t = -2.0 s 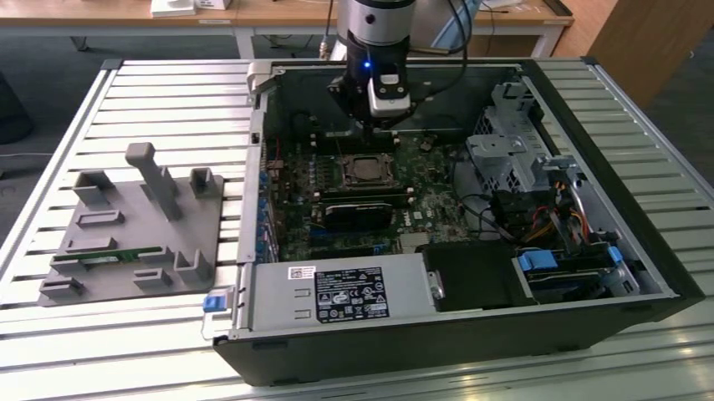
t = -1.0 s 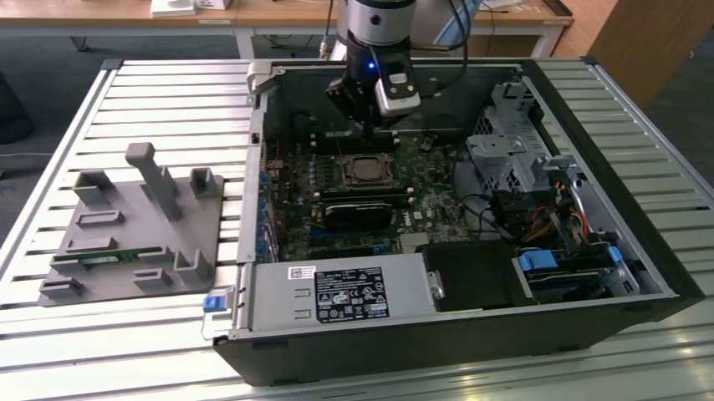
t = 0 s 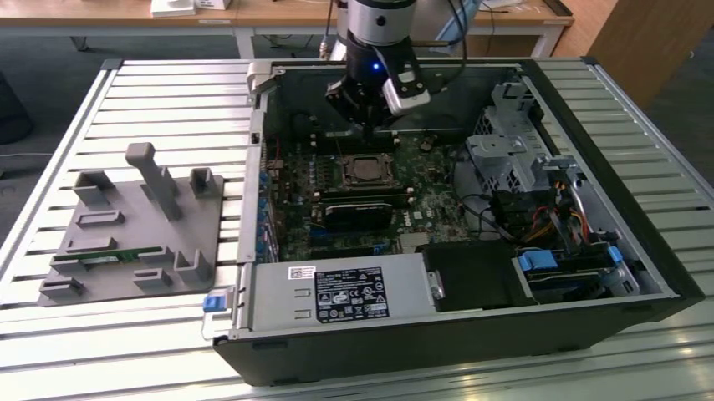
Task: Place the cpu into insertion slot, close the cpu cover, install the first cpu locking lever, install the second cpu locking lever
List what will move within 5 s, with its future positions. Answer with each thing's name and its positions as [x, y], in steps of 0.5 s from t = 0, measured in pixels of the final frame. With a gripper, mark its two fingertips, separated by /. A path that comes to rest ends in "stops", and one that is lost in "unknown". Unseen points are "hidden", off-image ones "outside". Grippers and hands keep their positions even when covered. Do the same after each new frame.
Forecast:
gripper: [367, 149]/[367, 149] [367, 149]/[366, 149] [366, 149]/[366, 149] [362, 150]/[361, 150] [361, 150]/[360, 150] [353, 150]/[353, 150] [345, 151]/[345, 151] [340, 152]/[339, 152] [334, 152]/[334, 152] [331, 150]/[331, 150] [328, 147]/[328, 147]

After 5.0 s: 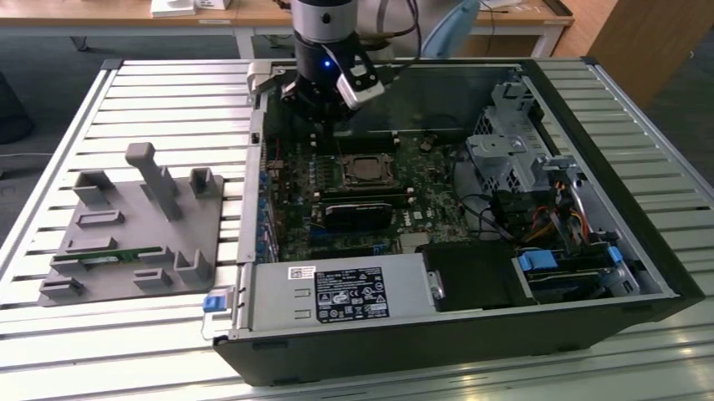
metal cpu locking lever: [338, 145] [338, 145] [340, 145] [346, 146] [352, 146] [358, 147] stops
gripper: [328, 147]/[328, 147] [326, 144]/[326, 144] [326, 143]/[326, 143] [331, 142]/[331, 142] [343, 141]/[342, 141] [354, 141]/[353, 141] [354, 139]/[353, 139] [354, 140]/[354, 140] [357, 142]/[357, 142] [360, 144]/[360, 144] [362, 146]/[362, 146]

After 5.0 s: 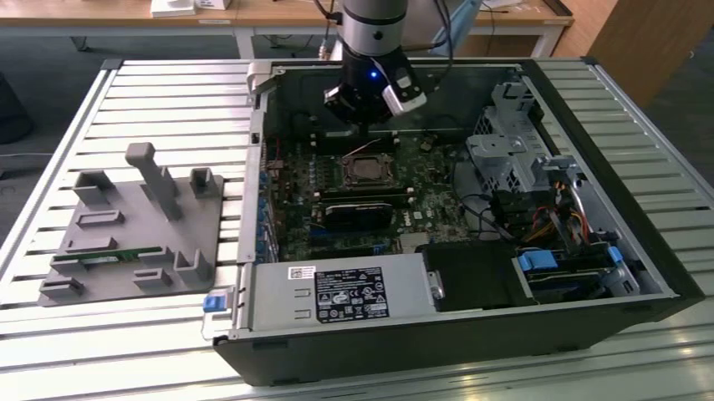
gripper: [362, 146]/[362, 146] [364, 147]/[364, 147] [366, 148]/[365, 148] [367, 148]/[367, 148] [370, 149]/[370, 149] [372, 150]/[372, 150] [373, 153]/[373, 153] [373, 155]/[373, 155] stops

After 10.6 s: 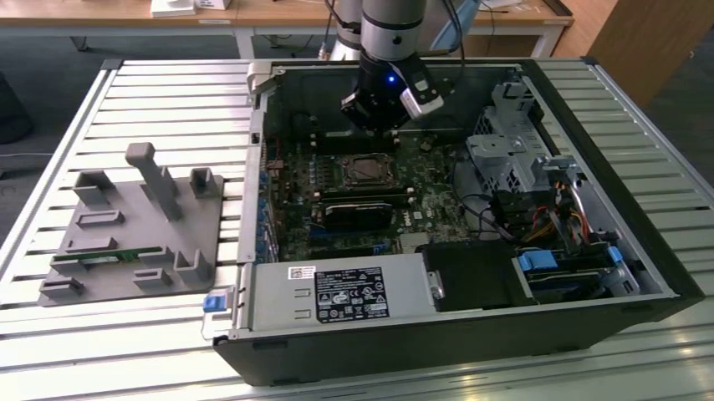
gripper: [376, 152]/[376, 152] [376, 152]/[376, 152] [376, 152]/[376, 152] [376, 152]/[376, 152] [377, 147]/[376, 147] [378, 140]/[377, 140] [378, 137]/[378, 137] [378, 139]/[378, 139] [380, 146]/[380, 146] [382, 156]/[382, 156] [383, 162]/[383, 162]

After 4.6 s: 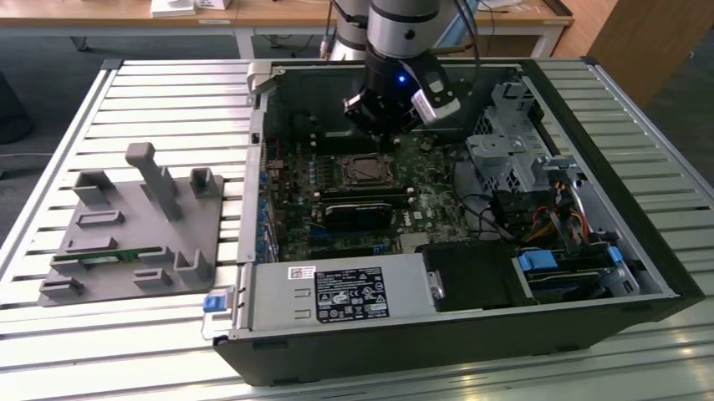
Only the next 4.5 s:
gripper: [382, 158]/[382, 158] [383, 162]/[383, 162] [383, 161]/[383, 161] [384, 169]/[384, 169] [384, 172]/[384, 172] [384, 175]/[383, 175] [383, 180]/[383, 180] [376, 182]/[376, 182] [367, 184]/[367, 184] [364, 187]/[364, 187]

